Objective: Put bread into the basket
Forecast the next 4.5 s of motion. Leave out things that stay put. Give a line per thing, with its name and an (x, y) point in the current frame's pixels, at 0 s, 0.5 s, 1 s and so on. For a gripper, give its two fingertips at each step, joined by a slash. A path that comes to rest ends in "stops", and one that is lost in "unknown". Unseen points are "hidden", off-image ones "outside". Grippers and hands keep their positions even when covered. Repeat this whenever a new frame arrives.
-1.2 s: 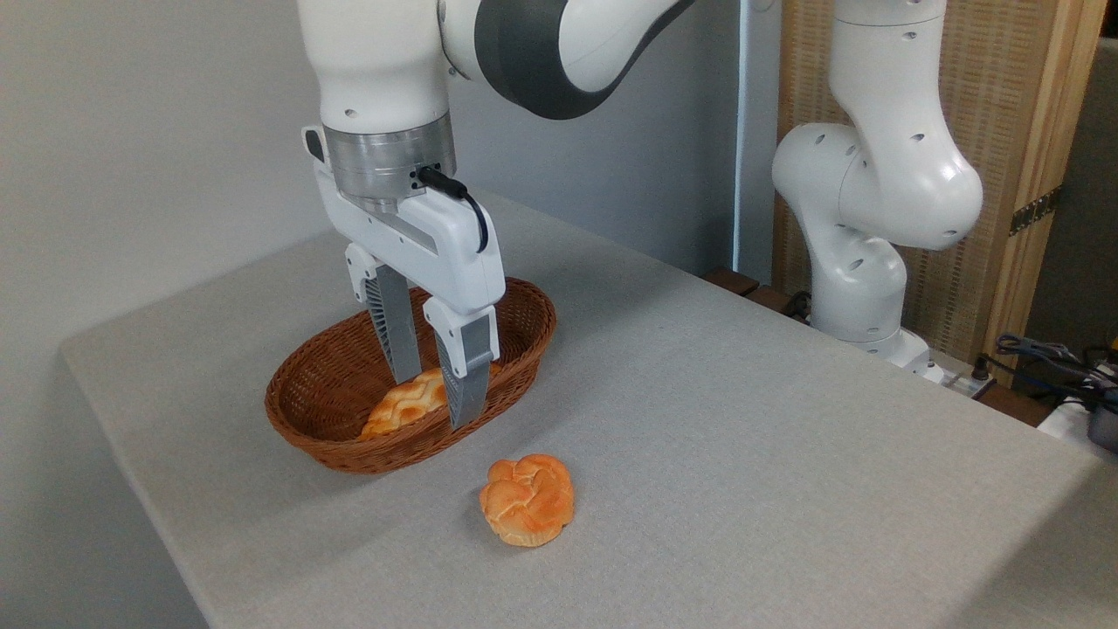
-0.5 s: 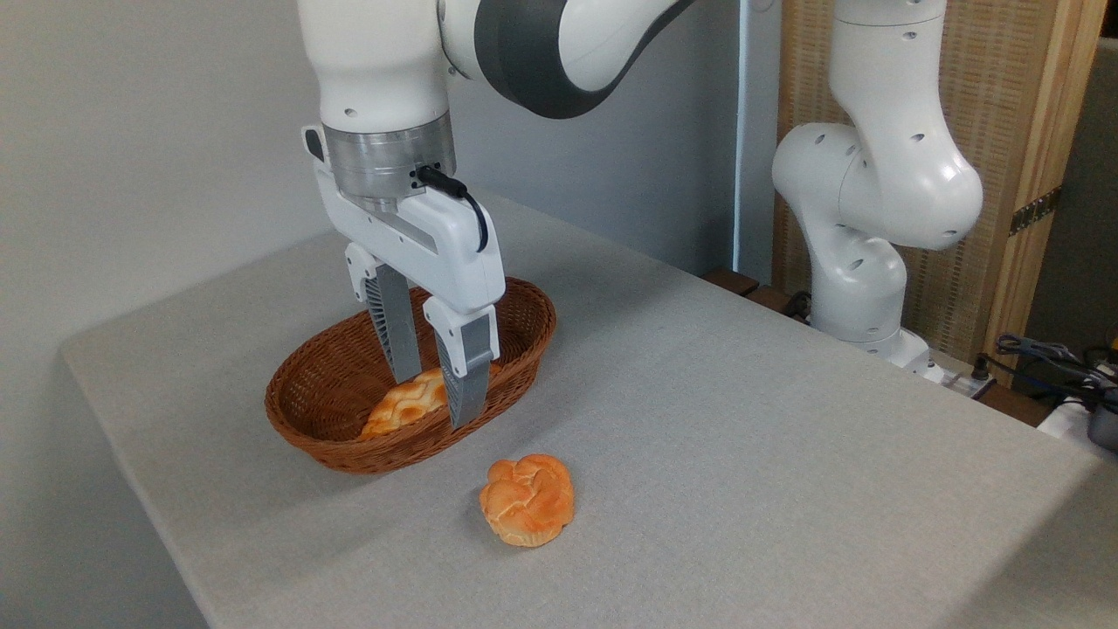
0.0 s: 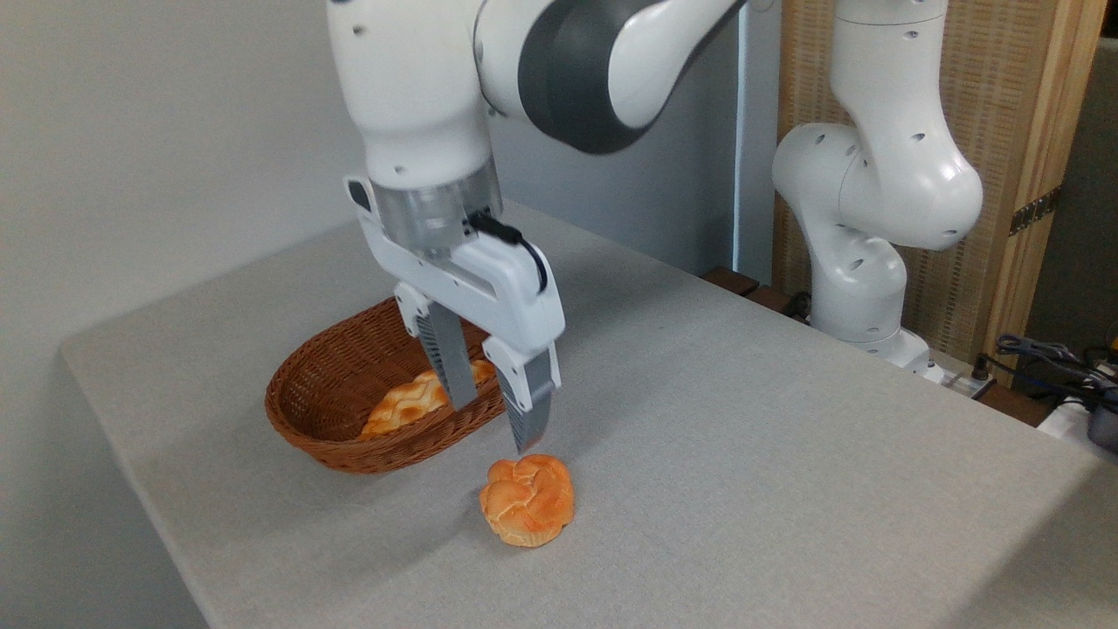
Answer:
round knotted bread roll: (526, 500) (526, 500) (525, 499) (523, 498) (517, 496) (511, 495) (458, 441) (374, 353) (376, 355) (367, 371)
white gripper with gray fingers: (461, 407)/(524, 453) (477, 454)/(537, 500) (493, 481)/(548, 525) (495, 489)/(550, 533) (490, 486)/(538, 527) (486, 483)/(525, 520) (435, 431)/(469, 465) (353, 346)/(384, 377) (353, 348)/(384, 379) (350, 339)/(390, 384)

